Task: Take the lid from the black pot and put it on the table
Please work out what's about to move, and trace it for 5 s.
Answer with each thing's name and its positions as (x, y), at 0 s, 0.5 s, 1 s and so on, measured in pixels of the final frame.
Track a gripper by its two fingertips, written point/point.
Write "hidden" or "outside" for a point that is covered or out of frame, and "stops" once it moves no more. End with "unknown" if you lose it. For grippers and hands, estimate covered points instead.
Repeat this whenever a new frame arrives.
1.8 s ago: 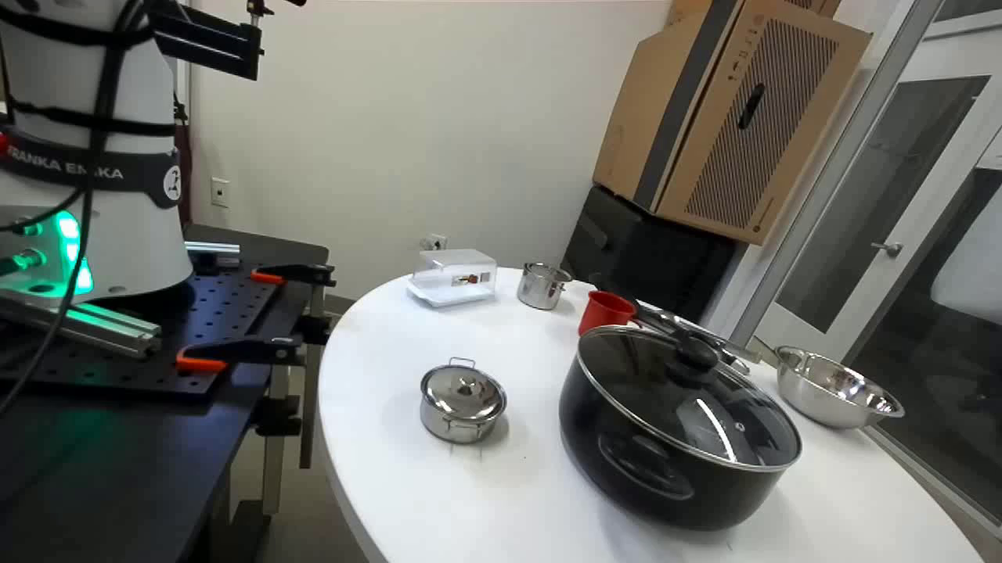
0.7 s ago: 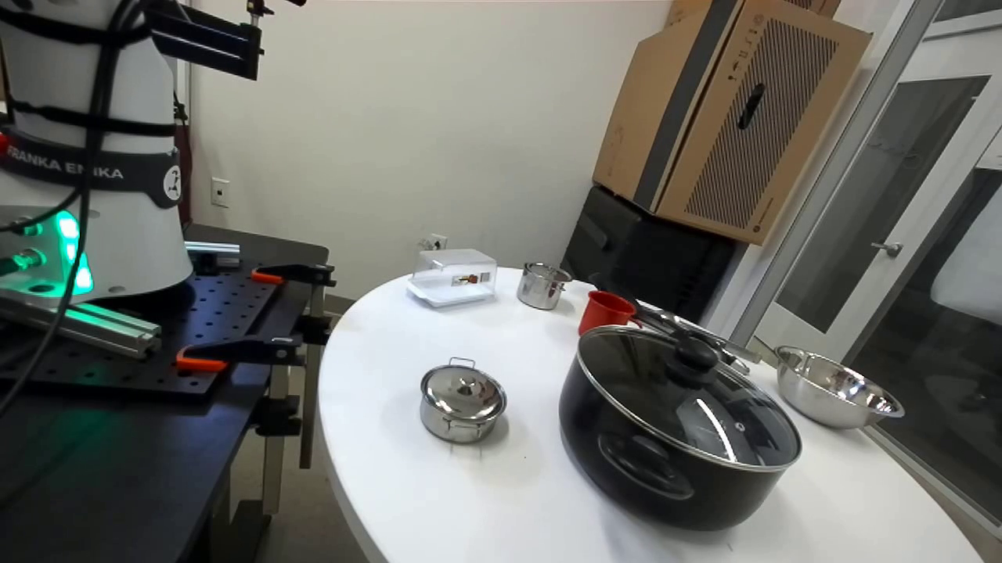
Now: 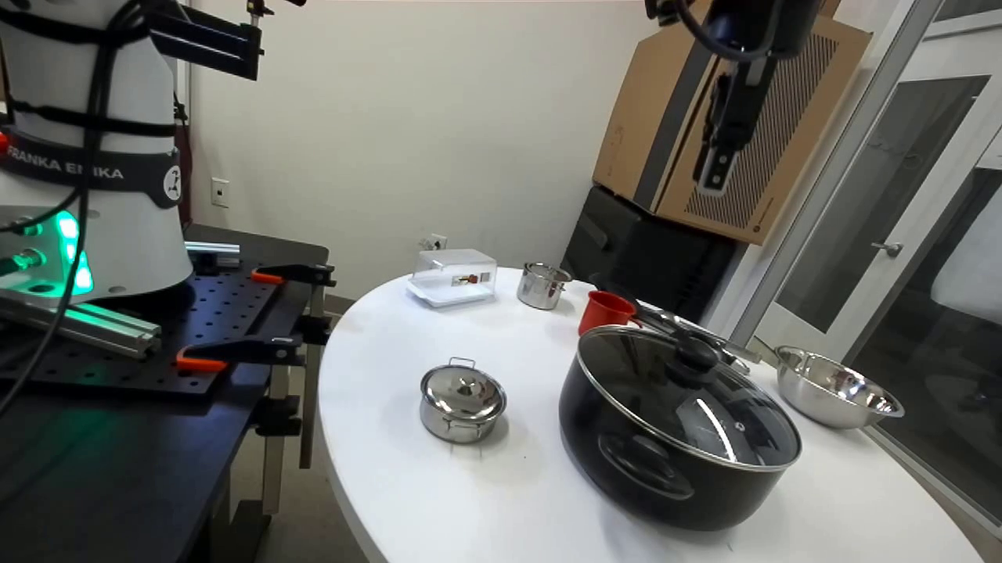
gripper: (710, 194)/(702, 183) (739, 263)/(742, 254) (719, 293)/(731, 283) (695, 313)/(710, 302) (689, 318)/(705, 307) (673, 335)/(689, 321) (679, 341)/(695, 326) (686, 351)/(702, 334) (686, 371)/(701, 352) stops

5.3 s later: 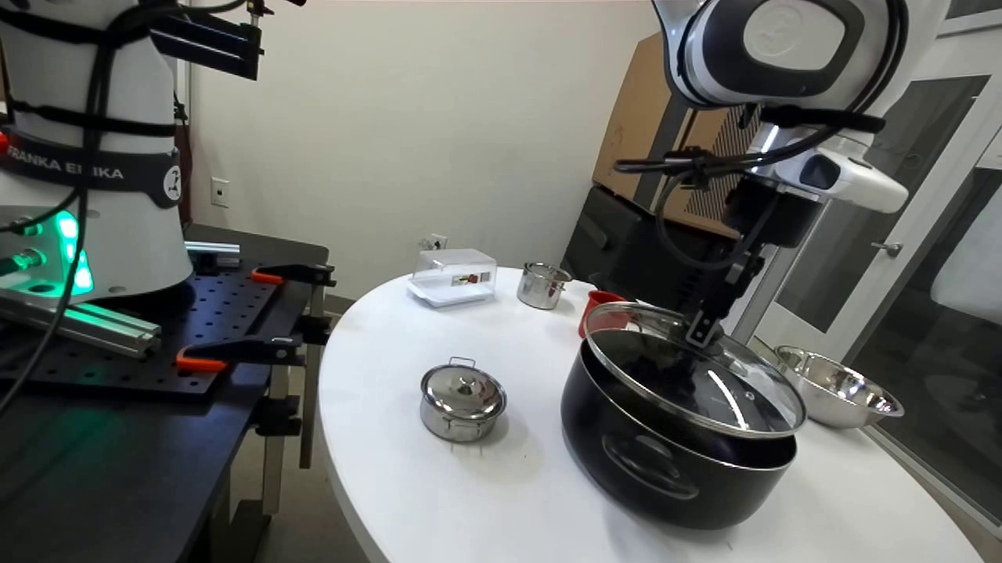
glass lid with black knob: (695, 369) (627, 329) (552, 313) (523, 298) (507, 293) (522, 304) (537, 327) (542, 345) (540, 351) stops
large black pot: (679, 428) (679, 428) (679, 428) (679, 428) (679, 428) (684, 432) (692, 438) stops
gripper: (694, 345)/(700, 333) (625, 309)/(625, 298) (557, 295)/(554, 286) (533, 280)/(529, 272) (516, 276)/(512, 267) (529, 285)/(527, 276) (546, 312)/(547, 303) (544, 332)/(546, 323) (546, 333)/(548, 324) (539, 338)/(542, 323) (548, 327)/(551, 312)

